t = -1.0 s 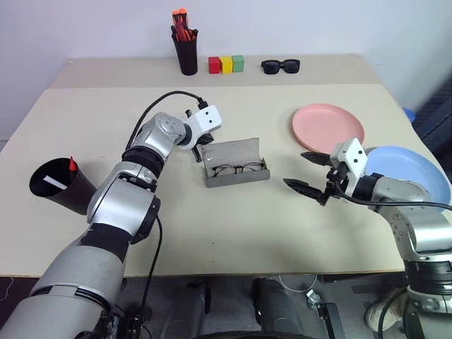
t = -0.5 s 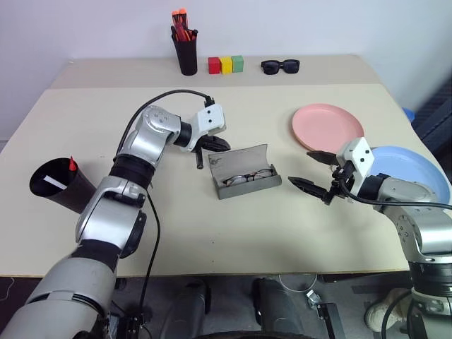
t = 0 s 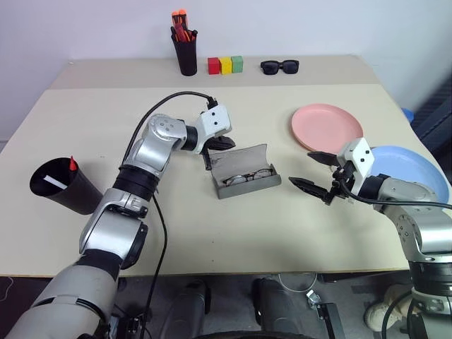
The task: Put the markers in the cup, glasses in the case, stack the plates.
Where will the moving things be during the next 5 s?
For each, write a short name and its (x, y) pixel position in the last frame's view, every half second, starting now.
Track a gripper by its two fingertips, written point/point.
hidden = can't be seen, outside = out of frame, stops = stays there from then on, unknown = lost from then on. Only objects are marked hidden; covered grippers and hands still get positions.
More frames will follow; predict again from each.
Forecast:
gray glasses case: (244, 173) (246, 174) (250, 179) stops
blue plate: (407, 179) (407, 179) (407, 179) (407, 179) (407, 179) (409, 180) (409, 178) (371, 151) (333, 124) (329, 127) (329, 127)
left gripper: (235, 143)/(234, 146) (234, 151)/(234, 154) (248, 148)/(248, 151) (254, 141)/(254, 143) (269, 144)/(279, 167) (275, 153)/(284, 186) (272, 152)/(281, 186) (265, 151)/(276, 183) (258, 149)/(270, 181) (263, 152)/(274, 185) (270, 157)/(280, 191)
right gripper: (307, 153)/(288, 177) (308, 153)/(289, 177) (314, 152)/(294, 175) (321, 151)/(299, 172) (374, 157)/(344, 174) (388, 187)/(363, 197) (377, 182)/(369, 186) (345, 156)/(337, 164) (313, 129)/(305, 141) (333, 140)/(314, 157) (359, 159)/(333, 172)

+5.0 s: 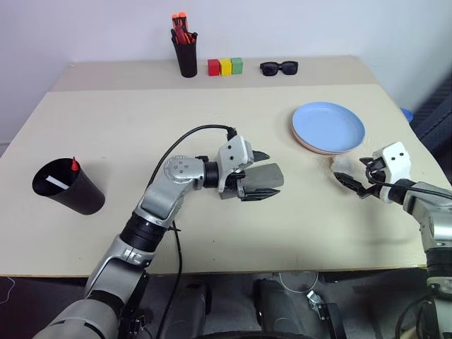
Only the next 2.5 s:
white seashell: (344, 166) (339, 153) (333, 137) (320, 136) stops
left gripper: (270, 157)/(280, 191) (268, 153)/(278, 187) (265, 150)/(276, 184) (251, 148)/(265, 180) (213, 149)/(232, 177) (176, 150)/(200, 174)
right gripper: (359, 159)/(333, 172) (348, 148)/(325, 160) (338, 131)/(320, 141) (335, 126)/(311, 138) (337, 152)/(311, 169) (338, 179)/(311, 200)

